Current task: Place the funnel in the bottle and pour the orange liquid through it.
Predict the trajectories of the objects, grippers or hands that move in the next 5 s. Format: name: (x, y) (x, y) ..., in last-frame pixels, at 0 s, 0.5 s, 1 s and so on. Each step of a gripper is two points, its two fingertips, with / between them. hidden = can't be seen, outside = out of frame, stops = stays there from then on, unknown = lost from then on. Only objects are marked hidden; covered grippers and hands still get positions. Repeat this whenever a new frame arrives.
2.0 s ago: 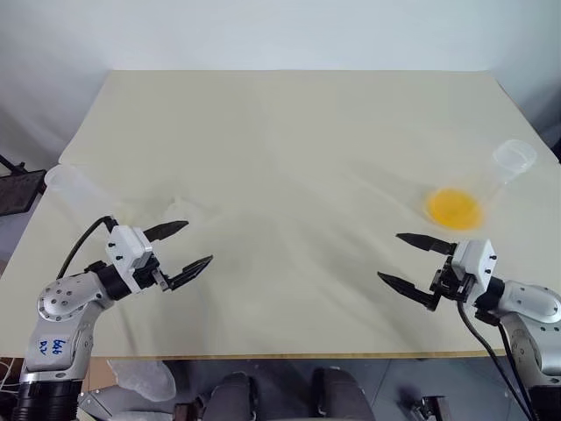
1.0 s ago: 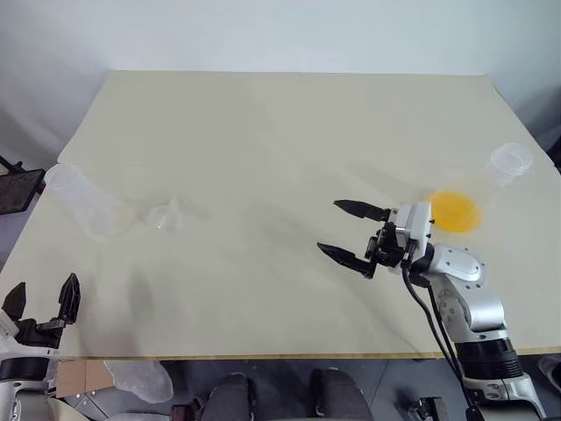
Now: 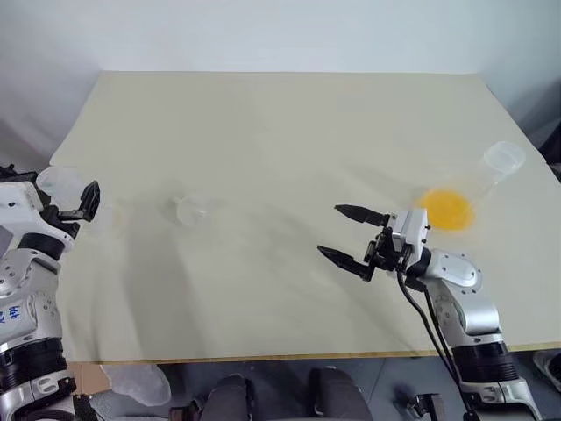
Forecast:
small frosted conical bottle: (86, 205) (109, 191) (210, 145) (273, 191) (316, 219) (313, 219) (303, 218) (314, 220) stops
clear funnel: (188, 210) (190, 209) (181, 210) (168, 200) (160, 196) (165, 209) (156, 211) (169, 209) (174, 211) (177, 213) (191, 200)
large clear conical flask: (467, 190) (469, 192) (479, 197) (486, 199) (488, 199) (483, 197) (472, 193) (484, 200) stops
left gripper: (37, 178)/(96, 181) (67, 161)/(114, 161) (197, 103)/(231, 126) (274, 153)/(297, 180) (325, 184)/(342, 213) (308, 177)/(316, 215) (163, 188)/(190, 219) (67, 275)/(110, 287) (145, 214)/(180, 225) (171, 205)/(197, 215) (191, 198)/(195, 201)
right gripper: (334, 207)/(317, 246) (342, 208)/(322, 247) (379, 210)/(352, 246) (413, 226)/(378, 257) (434, 232)/(393, 261) (424, 225)/(386, 256) (371, 215)/(348, 256) (330, 232)/(323, 280) (334, 229)/(324, 275) (337, 230)/(324, 274) (351, 228)/(334, 270)

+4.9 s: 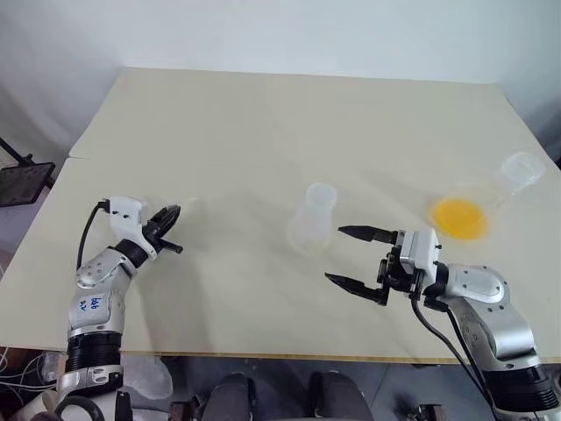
clear funnel: (176, 209) (251, 165) (316, 145) (320, 168) (324, 179) (326, 186) (324, 187) stops
left gripper: (177, 206)/(181, 208) (249, 167)/(252, 172) (309, 146)/(313, 153) (309, 168)/(311, 173) (333, 168)/(319, 198) (284, 172)/(286, 213) (245, 211)/(255, 249) (247, 219)/(261, 260) (261, 215)/(280, 257) (262, 213)/(283, 255) (264, 211)/(284, 254)
right gripper: (337, 229)/(324, 274) (405, 224)/(373, 255) (458, 227)/(414, 247) (463, 233)/(416, 252) (458, 230)/(412, 249) (517, 246)/(462, 255) (555, 282)/(508, 282) (549, 238)/(499, 237) (536, 192)/(494, 190) (520, 180)/(481, 176) (527, 181)/(485, 176)

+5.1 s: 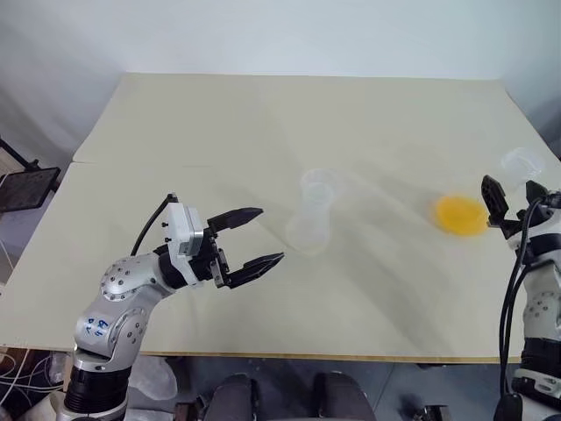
large clear conical flask: (484, 196) (486, 196) (488, 197) (450, 159) (401, 142) (392, 136) (387, 123) (388, 117) (388, 114) (384, 112) (385, 108)
left gripper: (264, 210)/(284, 253) (266, 208)/(287, 252) (267, 206)/(288, 250) (265, 204)/(287, 248) (266, 196)/(288, 238) (271, 199)/(294, 238) (276, 200)/(300, 238) (278, 195)/(302, 232) (277, 194)/(302, 231) stops
right gripper: (529, 181)/(486, 175) (538, 173)/(482, 163) (541, 168)/(494, 159) (493, 127)/(435, 125) (388, 101)/(361, 137) (356, 120)/(341, 156) (340, 118)/(337, 161) (341, 115)/(340, 159) (339, 115)/(339, 158) (334, 117)/(337, 160) (332, 117)/(336, 159)

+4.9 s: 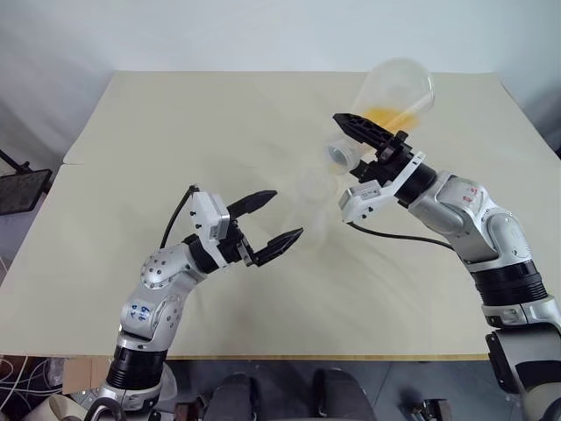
large clear conical flask: (386, 108) (380, 108) (382, 106) (380, 106) (378, 106) (380, 103) (382, 99) (382, 93) (382, 91) (380, 94) (378, 101)
left gripper: (277, 192)/(303, 228) (277, 191)/(304, 227) (277, 189)/(305, 225) (277, 189)/(305, 225) (270, 192)/(299, 227) (259, 197)/(288, 232) (251, 201)/(280, 235) (252, 198)/(281, 233) (256, 195)/(286, 230) (259, 192)/(288, 228) (260, 191)/(290, 227)
right gripper: (333, 116)/(337, 159) (327, 119)/(333, 162) (329, 117)/(335, 159) (325, 119)/(333, 162) (323, 122)/(331, 163) (324, 120)/(332, 162) (324, 118)/(333, 160) stops

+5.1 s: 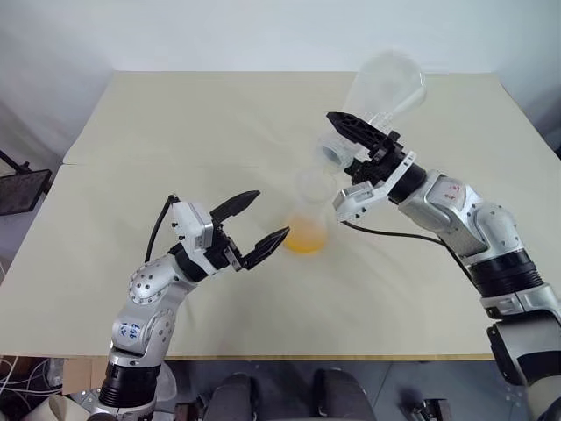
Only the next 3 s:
large clear conical flask: (378, 103) (413, 161) (438, 209) (433, 224) (429, 224) (431, 226) (433, 228)
left gripper: (260, 191)/(290, 227) (261, 196)/(288, 233) (261, 197)/(288, 234) (267, 196)/(293, 234) (266, 197)/(290, 236) (256, 203)/(277, 241) (233, 231)/(251, 270)
right gripper: (327, 115)/(332, 159) (447, 117)/(396, 122) (484, 173)/(434, 171) (480, 189)/(427, 194) (497, 159)/(452, 171) (469, 140)/(431, 170) (428, 190)/(408, 236)

